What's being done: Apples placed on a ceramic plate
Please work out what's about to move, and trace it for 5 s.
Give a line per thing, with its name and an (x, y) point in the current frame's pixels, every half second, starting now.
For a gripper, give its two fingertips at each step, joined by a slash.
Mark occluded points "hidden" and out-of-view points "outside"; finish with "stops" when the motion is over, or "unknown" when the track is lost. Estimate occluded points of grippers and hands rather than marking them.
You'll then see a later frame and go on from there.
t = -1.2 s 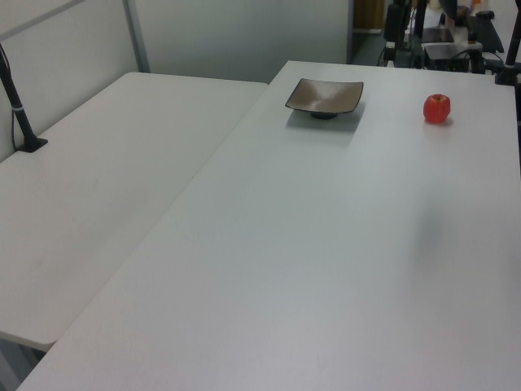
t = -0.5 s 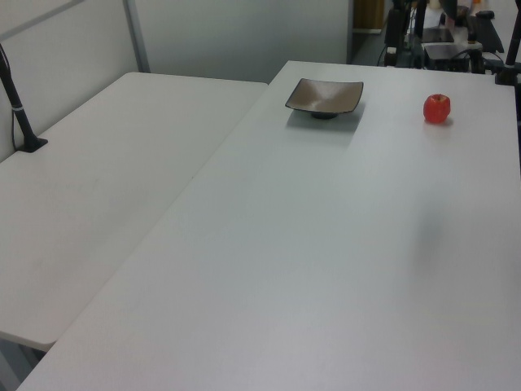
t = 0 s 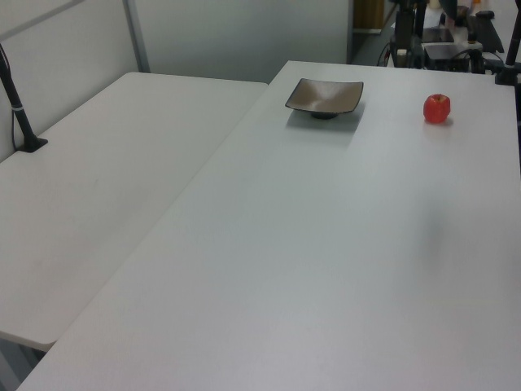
red apple: (436, 109) (436, 109) (436, 109) (436, 109) (436, 109) (436, 109) (436, 109) (436, 109) (435, 108) (432, 97) (422, 64)
gripper: (401, 57)/(399, 68) (416, 34)/(415, 47) (440, 20)/(435, 32) (445, 45)/(439, 58) (445, 68)/(441, 82) (436, 85)/(432, 101) (437, 93)/(435, 111) (438, 101)/(437, 120) (438, 106)/(438, 121) (436, 97)/(435, 112) (427, 60)/(424, 69)

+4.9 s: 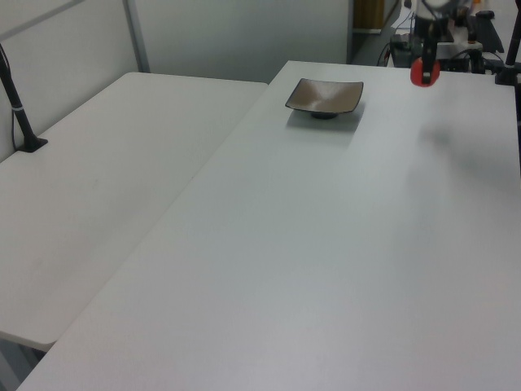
red apple: (425, 72) (416, 45) (393, 40) (359, 54) (337, 77) (328, 90) (324, 95) stops
gripper: (428, 71)/(426, 83) (418, 43)/(417, 51) (398, 42)/(395, 52) (359, 53)/(353, 66) (340, 76)/(333, 89) (331, 91)/(324, 104) (331, 90)/(321, 107) (332, 67)/(320, 83) (360, 34)/(347, 46) (412, 9)/(394, 14) (425, 18)/(408, 24)

